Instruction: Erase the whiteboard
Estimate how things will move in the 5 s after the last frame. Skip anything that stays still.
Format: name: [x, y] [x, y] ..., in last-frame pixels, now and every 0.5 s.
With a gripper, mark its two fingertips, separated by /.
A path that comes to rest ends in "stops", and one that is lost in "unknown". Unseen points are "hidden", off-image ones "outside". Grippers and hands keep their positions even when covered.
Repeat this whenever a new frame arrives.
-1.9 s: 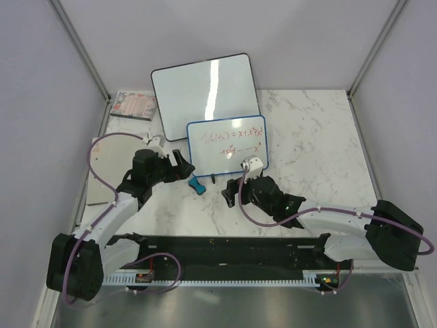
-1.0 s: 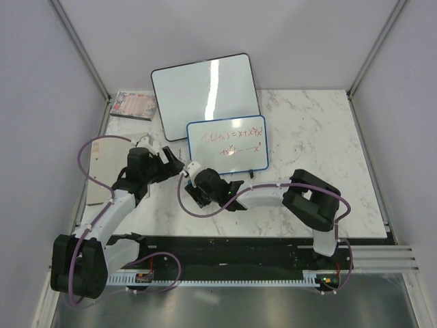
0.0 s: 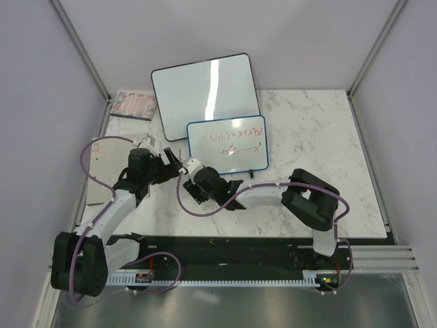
blue eraser: hidden [182, 178] [182, 178] [182, 178] [182, 178] [187, 184] [188, 185] hidden hidden [185, 184] [184, 185]
robot's left gripper: [167, 173]/[184, 166] [167, 174]/[184, 167] [168, 174]/[184, 168] [172, 169]/[181, 165] [181, 168]/[181, 168] [188, 178]/[188, 178] [187, 184]/[187, 184] [179, 186]/[179, 186] [177, 193]/[177, 193] [167, 191]/[167, 191] [165, 191]/[165, 191]
robot's right gripper: [193, 192]/[202, 183] [193, 192]/[201, 184] [193, 193]/[202, 184] [200, 194]/[210, 186] [204, 198]/[216, 189] [197, 198]/[209, 191] [194, 199]/[205, 191] [188, 195]/[200, 186] [185, 191]/[198, 182] [185, 194]/[193, 187] [183, 194]/[192, 186]

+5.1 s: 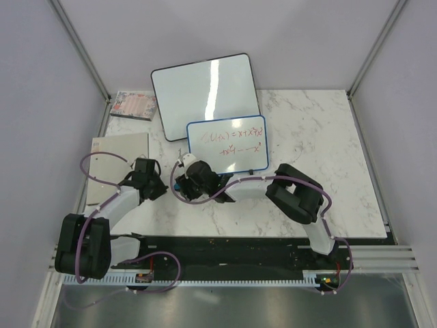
blue eraser: [184, 185] [182, 185] [196, 186] [233, 151] [245, 145] [248, 145] [249, 145] [249, 146] [250, 144] [245, 146] [237, 146]
robot's left gripper: [165, 191]/[165, 191] [165, 190]/[165, 190] [169, 172]/[169, 172] [184, 157]/[188, 155] [178, 144]/[191, 138] [189, 138]/[198, 136] [199, 127]/[205, 128] [205, 132]/[205, 132] [202, 138]/[202, 138] [198, 140]/[198, 140] [198, 140]/[198, 140]
robot's right gripper: [182, 193]/[192, 186] [185, 189]/[186, 188] [199, 190]/[200, 190] [233, 159]/[234, 159] [248, 151]/[250, 151] [248, 152]/[249, 151] [250, 152]/[251, 151] [250, 153]/[251, 153] [250, 152]/[252, 151] [247, 153]/[248, 153] [238, 153]/[239, 152]

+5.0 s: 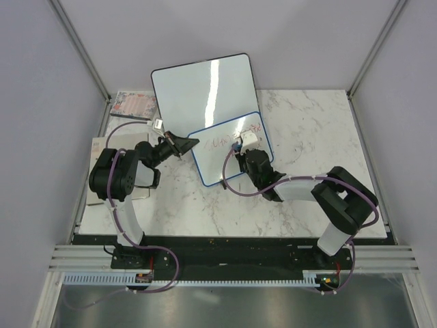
blue eraser: [238, 146] [232, 145] [254, 135] [259, 133] [259, 138] [242, 142] [220, 148] [237, 141] [257, 136] [268, 134] [270, 134]
robot's right gripper: [239, 153]/[240, 153] [232, 151]/[233, 151] [253, 142]/[254, 142] [259, 140]/[260, 140] [258, 144]/[260, 144] [249, 149]/[250, 149] [218, 158]/[219, 157] [234, 151]/[235, 151] [261, 142]/[262, 142] [269, 141]/[270, 142] [269, 141]/[270, 141]

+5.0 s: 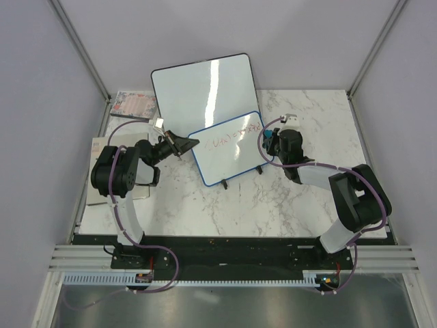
blue eraser: [270, 134] [268, 131] [266, 130] [262, 122] [253, 118] [238, 124] [217, 138] [207, 145] [214, 138] [232, 123] [250, 115]
robot's right gripper: [269, 141]/[270, 141] [267, 138]/[268, 138] [265, 136]/[266, 136] [261, 129]/[262, 129] [257, 124]/[258, 123] [245, 130]/[246, 130] [216, 143]/[217, 142] [209, 152]/[210, 152] [213, 147]/[215, 147] [232, 131]/[233, 131] [251, 122]/[252, 122]

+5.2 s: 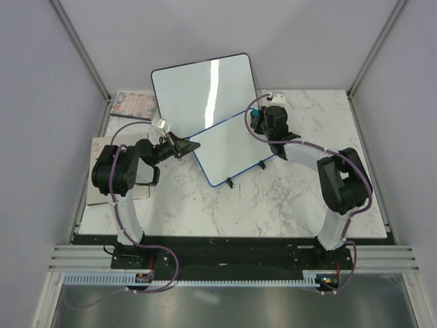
blue eraser: [257, 113] [261, 115] [257, 120] [235, 128] [216, 142] [215, 153] [257, 145] [283, 159] [282, 171] [279, 181] [279, 185]
small blue-framed whiteboard: [232, 147] [232, 147] [232, 147] [232, 147] [232, 147] [233, 148] [236, 151] stops
robot's left gripper: [200, 145]/[200, 145] [200, 145]/[200, 145] [200, 145]/[200, 145] [200, 145]/[200, 145] [199, 146]/[199, 146] [201, 146]/[201, 146] [204, 149]/[204, 149] [205, 151]/[205, 151] [205, 159]/[205, 159] [201, 161]/[203, 161] [195, 162]/[198, 164]
robot's right gripper: [258, 121]/[259, 121] [261, 122]/[262, 122] [259, 128]/[260, 128] [236, 135]/[237, 135] [208, 153]/[209, 152] [217, 162]/[218, 161] [258, 151]/[259, 150] [283, 164]/[284, 164] [280, 166]/[287, 167] [275, 169]/[289, 170] [276, 172]/[276, 172]

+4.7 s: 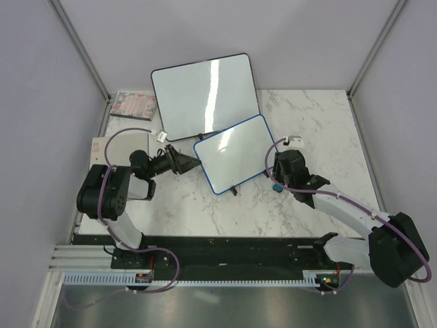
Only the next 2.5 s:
small blue-framed whiteboard: [237, 154] [237, 154] [236, 154] [233, 152] [228, 149] [227, 149]
robot's left gripper: [198, 159]/[201, 161] [194, 170]/[197, 171] [201, 175]/[203, 177] [200, 178]/[203, 180] [196, 179]/[203, 184] [188, 175]/[200, 182]
robot's right gripper: [274, 169]/[282, 169] [276, 175]/[276, 175] [271, 172]/[271, 172] [262, 174]/[262, 174] [257, 176]/[257, 176] [262, 168]/[285, 167]

